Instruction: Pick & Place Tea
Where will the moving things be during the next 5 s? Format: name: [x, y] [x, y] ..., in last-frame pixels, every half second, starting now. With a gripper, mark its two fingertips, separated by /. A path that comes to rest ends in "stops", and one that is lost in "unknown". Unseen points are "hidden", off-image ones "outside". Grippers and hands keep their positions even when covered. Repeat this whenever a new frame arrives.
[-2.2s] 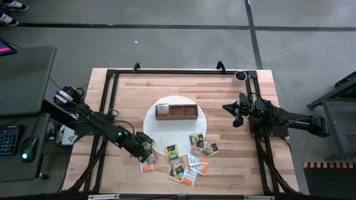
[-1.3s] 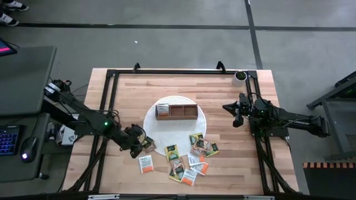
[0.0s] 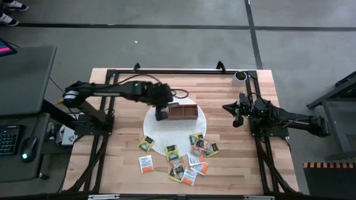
robot's left gripper: [168, 104]/[168, 104] [172, 106]/[172, 106] [172, 108]/[172, 108] [173, 109]/[173, 109] [172, 109]/[172, 109] [172, 107]/[172, 111] [165, 110]/[166, 115] [154, 125]/[155, 129] [145, 135]/[147, 138] [139, 136]/[142, 139] [138, 137]/[142, 141]

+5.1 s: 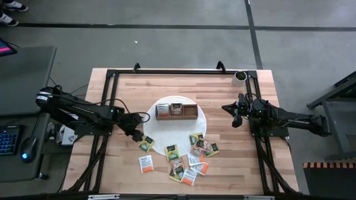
yellow-green tea packet: [146, 144] [146, 144] [146, 144] [146, 144] [146, 144] [146, 145] [147, 146] [147, 146] [150, 145] [155, 139] [164, 124]
robot's left gripper: [138, 136]/[143, 140] [141, 136]/[146, 140] [144, 138]/[149, 142] [144, 139]/[149, 142] [144, 140]/[147, 143] [144, 141]/[146, 142] [145, 141]/[146, 142] [145, 142]/[145, 142] [148, 141]/[148, 141] [152, 135]/[152, 135] [161, 121]/[161, 121]

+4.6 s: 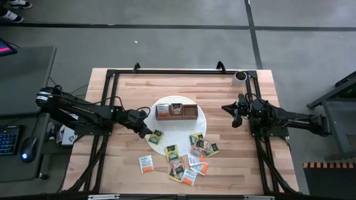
yellow-green tea packet: [156, 137] [166, 121] [171, 114] [175, 107] [176, 102] [176, 100] [176, 101] [178, 103] [183, 105] [188, 106] [190, 107]
robot's left gripper: [153, 133]/[153, 133] [161, 118]/[161, 118] [166, 112]/[166, 112] [170, 101]/[170, 101] [171, 96]/[171, 96] [171, 97]/[171, 97] [171, 97]/[171, 97] [171, 97]/[171, 99] [165, 97]/[166, 105] [162, 107]/[162, 114] [162, 106]/[162, 113]
robot's right gripper: [221, 107]/[222, 107] [221, 106]/[221, 106] [223, 101]/[223, 100] [206, 101]/[207, 96] [184, 98]/[185, 91] [178, 100]/[179, 93] [179, 98]/[179, 98] [179, 99]/[179, 99] [185, 102]/[185, 102] [191, 102]/[191, 102] [192, 103]/[192, 103]

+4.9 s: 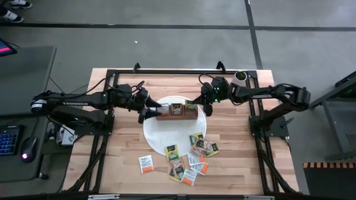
robot's left gripper: [162, 106]/[162, 114] [162, 106]/[162, 113] [161, 106]/[162, 113] [156, 112]/[157, 119] [149, 124]/[152, 130] [138, 143]/[145, 144] [136, 154]/[144, 154] [138, 161]/[146, 161] [140, 161]/[147, 160] [144, 158]/[149, 158] [147, 155]/[149, 154]
robot's right gripper: [192, 102]/[192, 102] [190, 105]/[190, 105] [189, 105]/[189, 103] [189, 103]/[190, 99] [200, 91]/[201, 87] [211, 93]/[211, 88] [211, 93]/[211, 89] [213, 96]/[213, 91] [213, 98]/[213, 93] stops

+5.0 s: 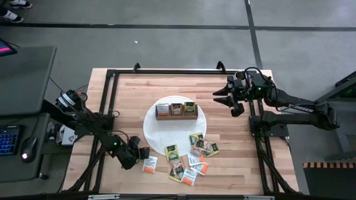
white and orange tea packet: [150, 164] [150, 164] [152, 165] [152, 152] [154, 135] [163, 121] [172, 112] [173, 106] [167, 104] [161, 105] [163, 108]
robot's left gripper: [147, 155]/[149, 154] [147, 155]/[147, 155] [150, 156]/[150, 156] [151, 148]/[151, 148] [152, 130]/[152, 130] [160, 120]/[160, 120] [171, 107]/[171, 107] [170, 98]/[170, 98] [163, 100]/[163, 100] [156, 100]/[156, 100] [159, 103]/[159, 103]
robot's right gripper: [213, 99]/[213, 94] [213, 99]/[213, 94] [213, 99]/[212, 94] [213, 98]/[212, 94] [213, 97]/[212, 92] [213, 96]/[212, 92] [213, 95]/[213, 90] [213, 94]/[213, 90] [212, 91]/[213, 87] [212, 89]/[213, 85] [213, 88]/[214, 84]

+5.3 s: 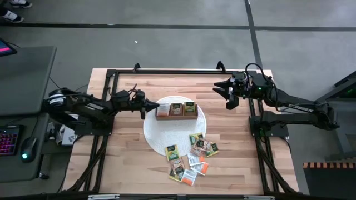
robot's left gripper: [160, 105]/[160, 105] [163, 107]/[163, 107] [162, 106]/[162, 106] [162, 106]/[163, 107] [162, 99]/[163, 102] [159, 99]/[159, 102] [157, 101]/[157, 104] [160, 111]/[160, 114] [159, 121]/[159, 124] stops
robot's right gripper: [213, 88]/[214, 84] [213, 88]/[213, 84] [213, 88]/[213, 84] [213, 89]/[213, 84] [212, 90]/[213, 86] [209, 102]/[210, 98] [212, 116]/[212, 111] [208, 134]/[208, 130] [207, 141]/[208, 137] stops

